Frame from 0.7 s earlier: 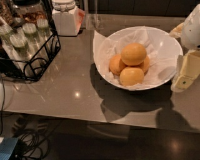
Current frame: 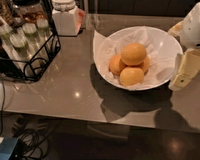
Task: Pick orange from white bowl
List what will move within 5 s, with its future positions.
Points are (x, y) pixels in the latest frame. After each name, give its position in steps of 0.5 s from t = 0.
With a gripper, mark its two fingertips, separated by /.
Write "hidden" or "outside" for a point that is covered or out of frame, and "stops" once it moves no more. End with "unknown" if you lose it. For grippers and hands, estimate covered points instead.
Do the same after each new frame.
orange: (134, 54) (134, 54) (134, 54) (134, 54) (134, 54) (134, 54) (133, 55) (133, 55) (132, 55) (136, 57) (147, 64)
robot gripper: (172, 88)/(168, 33) (160, 77)/(157, 29) (147, 67)/(147, 24) (145, 71)/(145, 30) (139, 75)/(139, 40) (134, 75)/(134, 44) (131, 72)/(132, 46) (130, 69)/(131, 48) (129, 67)/(131, 48) (133, 71)/(135, 48) (142, 82)/(145, 51)

